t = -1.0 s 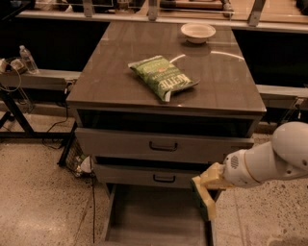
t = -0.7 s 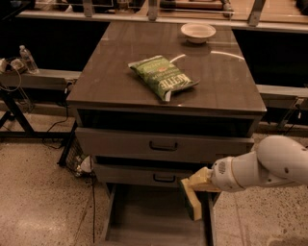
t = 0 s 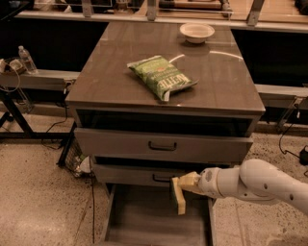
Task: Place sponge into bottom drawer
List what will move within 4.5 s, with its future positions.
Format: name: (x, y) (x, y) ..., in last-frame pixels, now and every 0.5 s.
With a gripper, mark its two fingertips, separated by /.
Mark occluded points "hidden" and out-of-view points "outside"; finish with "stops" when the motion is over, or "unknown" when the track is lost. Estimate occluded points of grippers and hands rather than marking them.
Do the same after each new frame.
yellow and green sponge: (178, 196) (173, 197) (169, 198) (166, 200) (166, 204) (166, 208) (166, 210) (164, 213) (162, 221) (161, 221)
robot gripper: (177, 181)/(176, 186) (173, 183)/(173, 188) (169, 185)/(169, 190) (166, 188)/(166, 193) (166, 193)/(166, 197) (167, 197)/(167, 201) (167, 199)/(167, 203) (164, 199)/(165, 206) (160, 197)/(163, 210) (164, 194)/(170, 212)

